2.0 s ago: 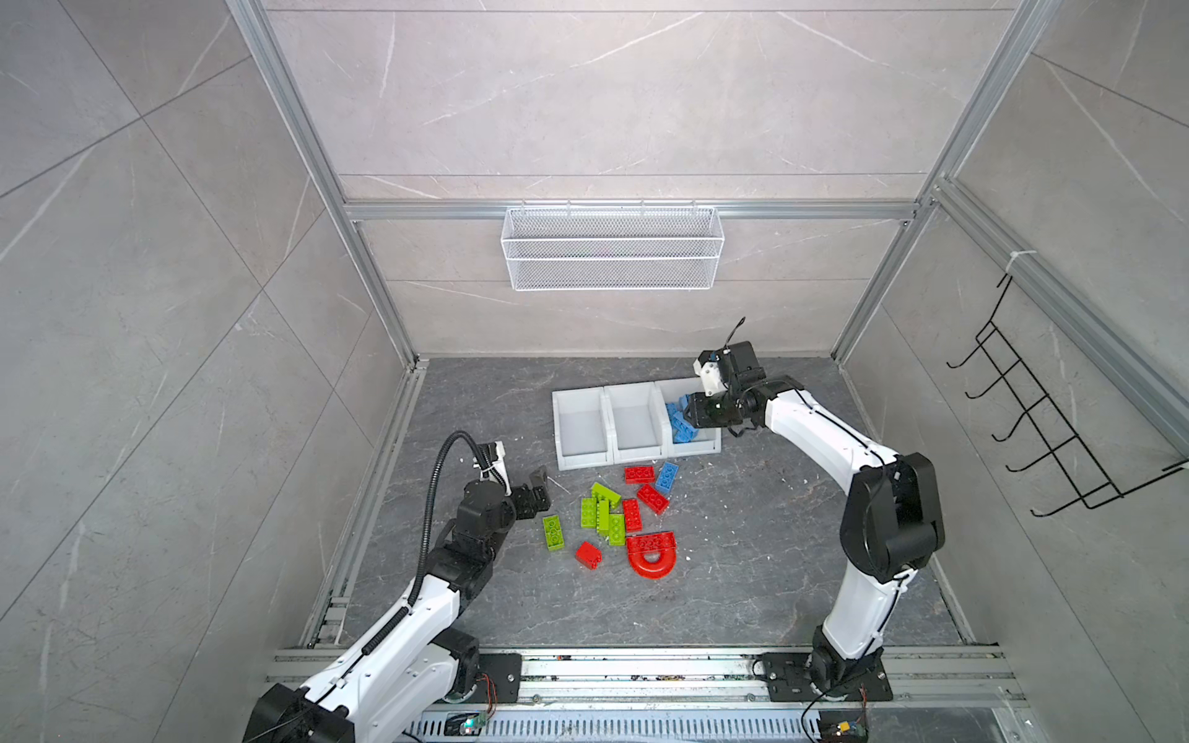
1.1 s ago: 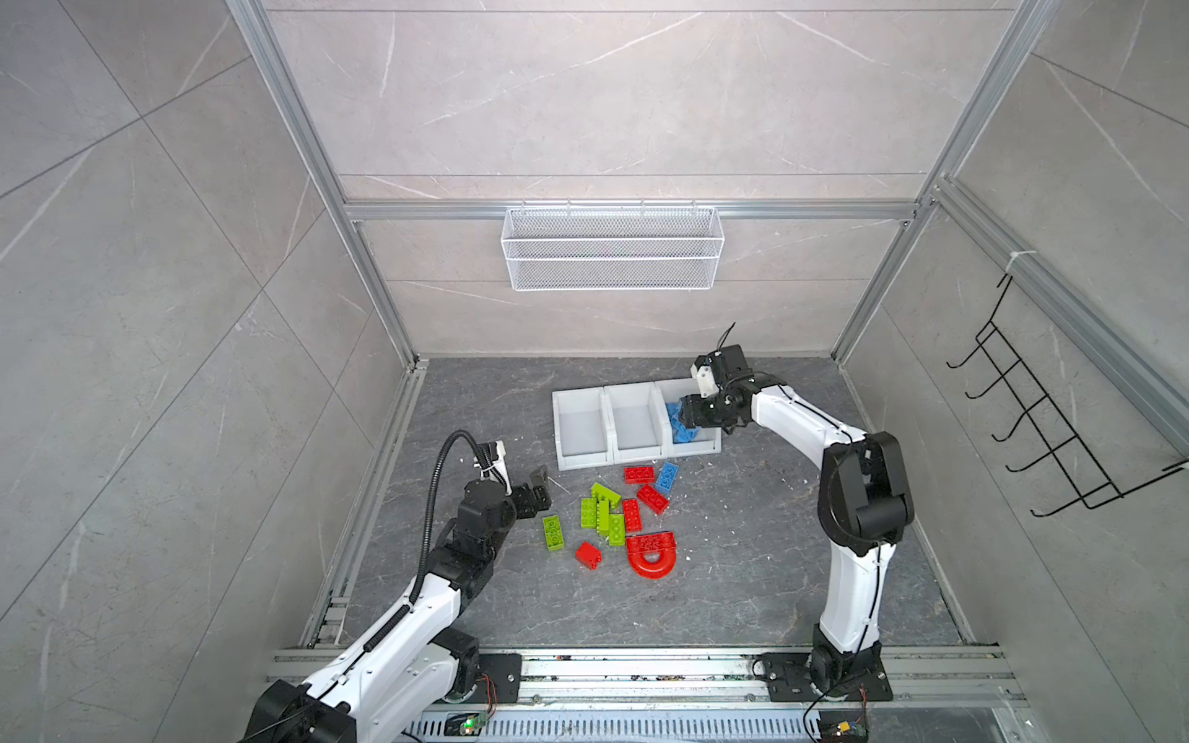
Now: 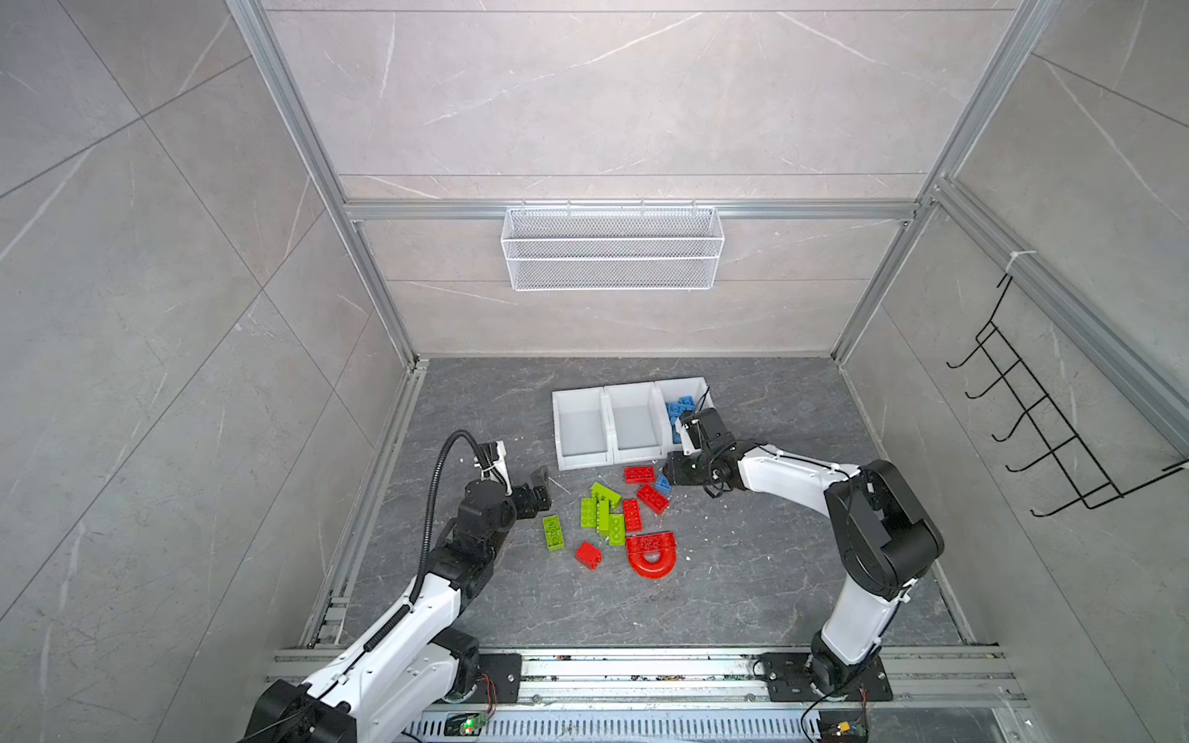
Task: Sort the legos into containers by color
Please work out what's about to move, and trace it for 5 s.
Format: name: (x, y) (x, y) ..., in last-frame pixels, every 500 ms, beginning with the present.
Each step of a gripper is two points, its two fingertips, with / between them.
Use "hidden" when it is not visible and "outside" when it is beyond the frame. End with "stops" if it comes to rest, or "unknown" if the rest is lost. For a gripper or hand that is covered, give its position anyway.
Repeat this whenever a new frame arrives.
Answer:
blue lego brick: (665, 476) (665, 476) (677, 484) (684, 489) (684, 489) (684, 489) hidden (706, 437) (694, 419) (684, 410) (682, 412)
robot's right gripper: (664, 471)/(683, 471) (671, 478)/(689, 477) (693, 489)/(712, 489) (681, 480)/(706, 475) (673, 490)/(699, 482) (674, 491)/(693, 485) (680, 496)/(694, 492) (703, 468)/(717, 466) (687, 414)/(700, 413) (681, 411)/(694, 411) (683, 410)/(708, 411)

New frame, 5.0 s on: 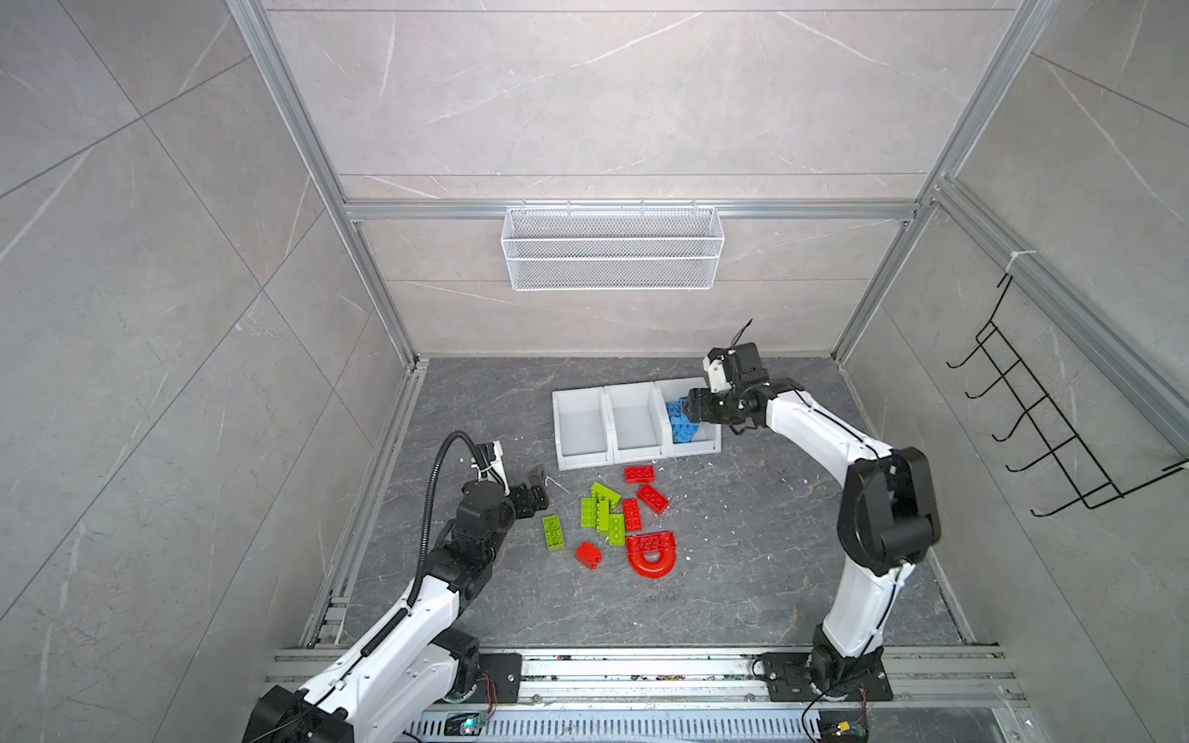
red arch lego piece: (650, 554) (650, 554) (650, 554) (650, 554) (648, 557) (646, 555) (646, 557) (650, 557) (655, 556) (651, 512) (645, 462)
robot's right gripper: (684, 410)/(710, 411) (645, 482)/(673, 477) (633, 546)/(667, 533) (625, 538)/(659, 527) (640, 555)/(664, 549) (654, 563)/(678, 556) (646, 561)/(671, 552) (648, 557)/(667, 551) (656, 557)/(671, 552) (650, 536)/(664, 532) (649, 482)/(663, 480)

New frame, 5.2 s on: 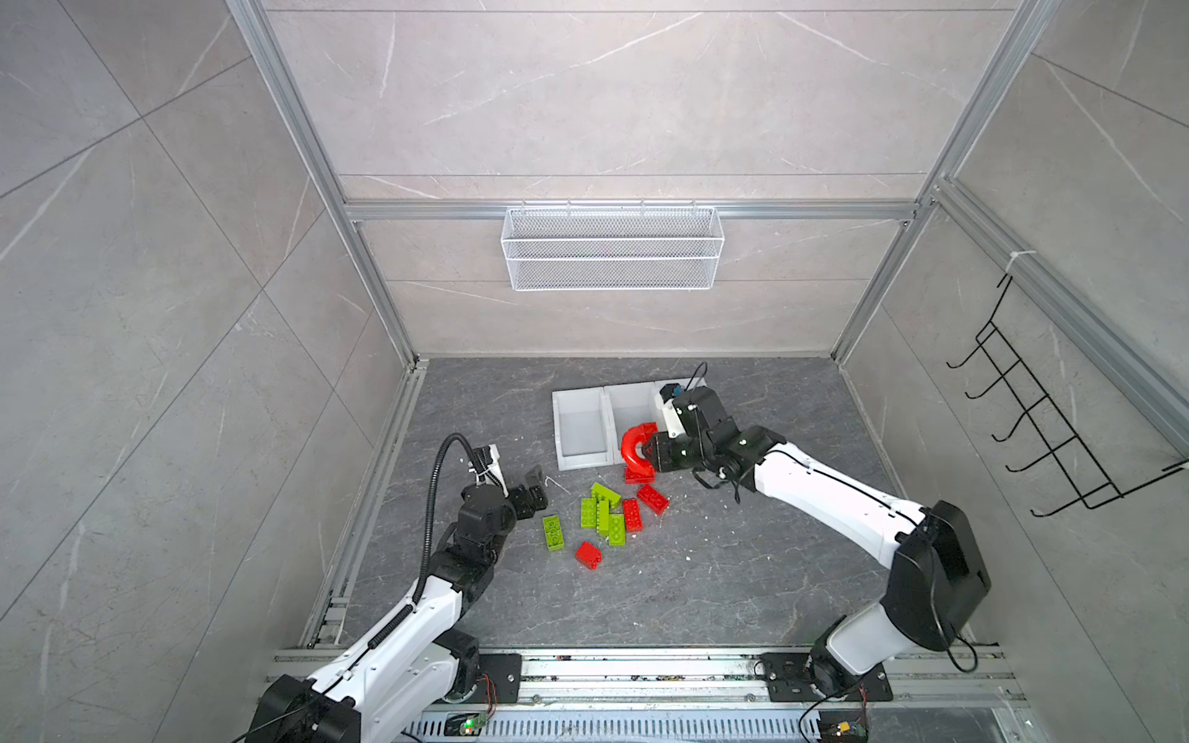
red arch lego piece: (643, 446) (640, 414) (637, 422) stops
red rectangular lego brick: (652, 498) (652, 498) (652, 498) (652, 498) (652, 498) (652, 498) (652, 498) (653, 499) (657, 503) (654, 498) (649, 452)
robot's right gripper: (644, 451)/(658, 449) (639, 415)/(653, 413) (636, 420)/(649, 418) (632, 413)/(653, 410) (639, 462)/(662, 454) (649, 497)/(671, 487) (643, 497)/(663, 487) (644, 502)/(660, 493) (651, 506)/(663, 500) (646, 497)/(659, 491) (641, 456)/(654, 453)

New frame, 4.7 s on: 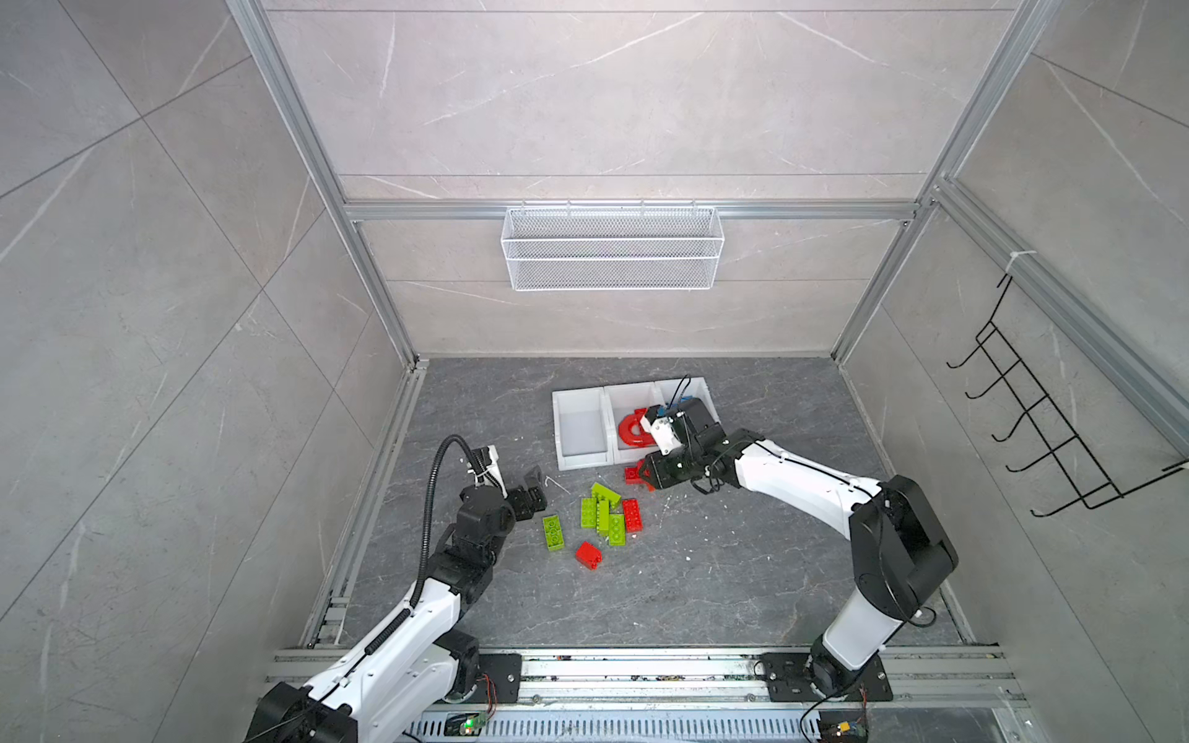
red rectangular lego brick: (648, 476) (650, 436) (643, 422) (640, 428) (638, 433) (637, 435) (637, 435) (637, 435) hidden (637, 435) (637, 435)
robot's right gripper: (641, 475)/(653, 470) (641, 436)/(653, 434) (635, 421)/(647, 420) (632, 427)/(644, 426) (638, 434)/(656, 433) (635, 477)/(662, 475) (625, 475)/(659, 473) (623, 476)/(660, 474) (622, 475)/(655, 473) (627, 474)/(655, 472) (636, 480)/(665, 478)

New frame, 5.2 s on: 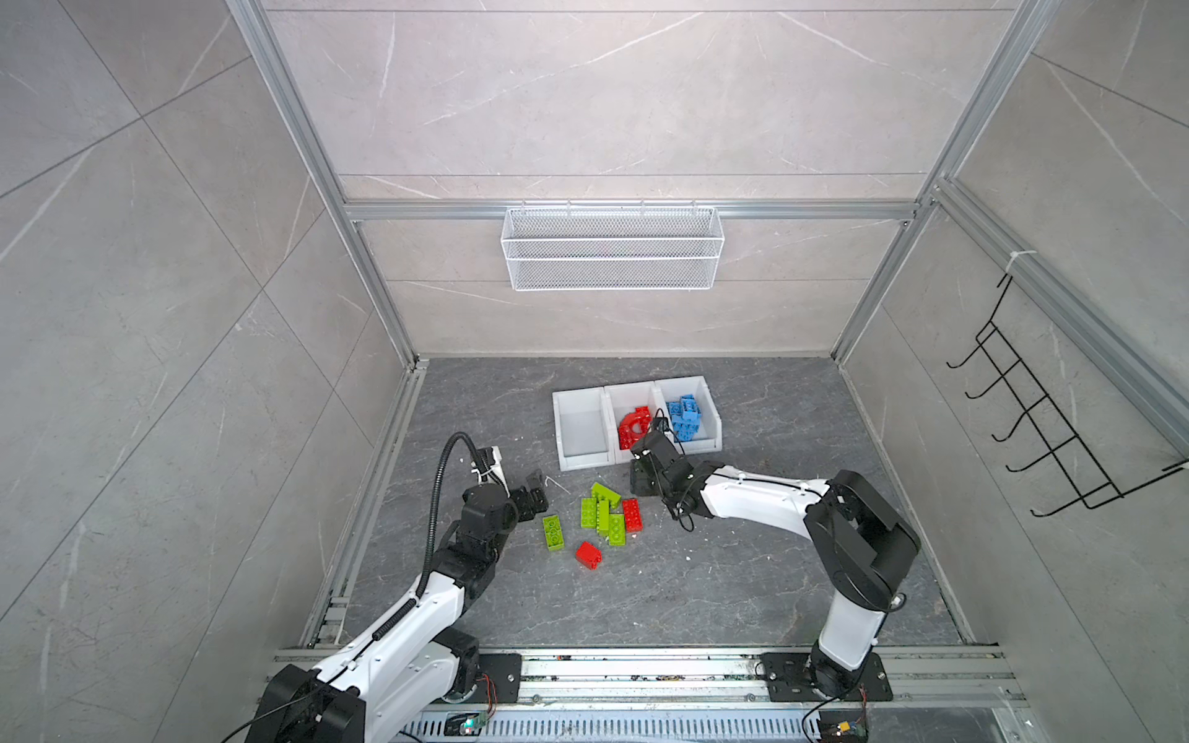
robot's right gripper: (635, 470)/(664, 470) (621, 424)/(649, 422) (615, 410)/(642, 410) (618, 408)/(645, 408) (617, 411)/(646, 411) (624, 415)/(651, 414) (634, 499)/(657, 493) (624, 516)/(645, 509) (622, 510)/(641, 504) (633, 510)/(651, 505) (641, 509)/(656, 505)

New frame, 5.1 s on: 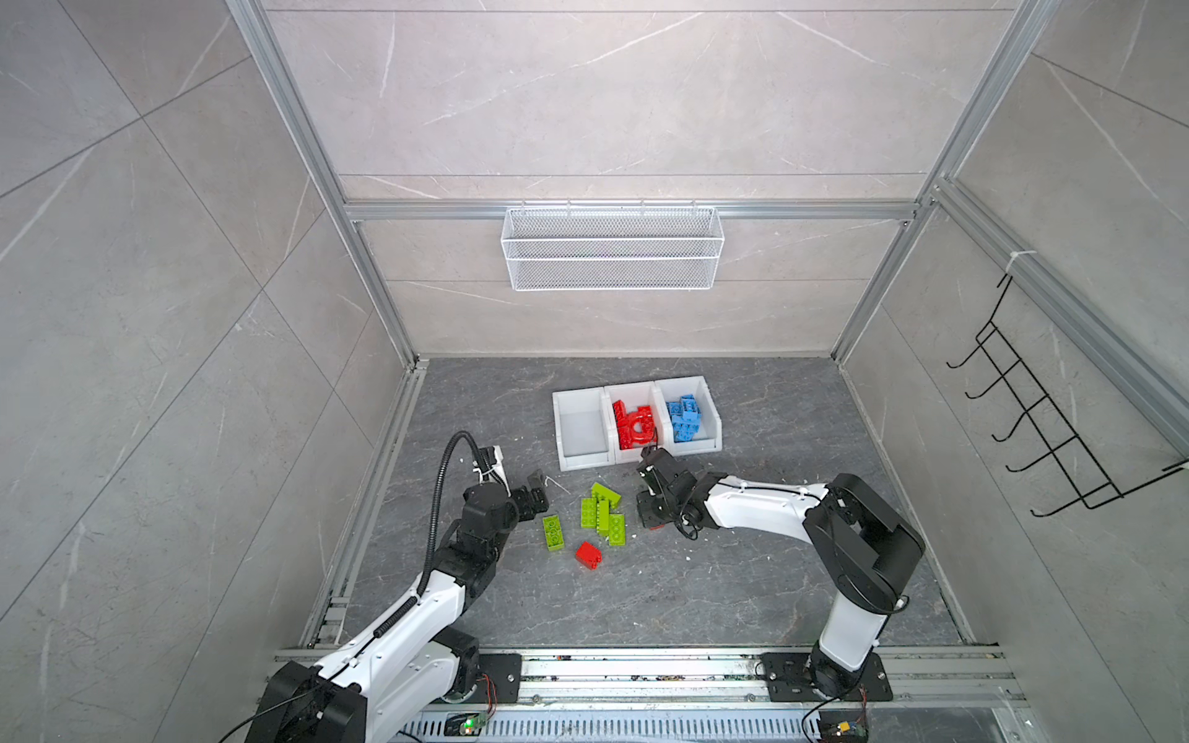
red rectangular lego brick: (648, 515) hidden hidden (637, 418) stops
small red square lego: (587, 554) (587, 554) (587, 554) (587, 554) (587, 554) (587, 554) (587, 554) (587, 554) (588, 554) (589, 555) (617, 479)
robot's left gripper: (496, 481)/(541, 473) (496, 480)/(541, 472) (494, 477)/(540, 469) (496, 477)/(541, 470) (496, 478)/(542, 471) (489, 478)/(534, 468) (472, 477)/(515, 461) stops
robot's right gripper: (642, 508)/(656, 505) (641, 476)/(656, 473) (638, 410)/(652, 409) (627, 414)/(640, 412) (618, 411)/(642, 408) (620, 501)/(640, 489) (592, 575)/(609, 552) (584, 571)/(601, 550) (586, 566)/(598, 550) (589, 566)/(599, 553) (603, 504)/(615, 494)

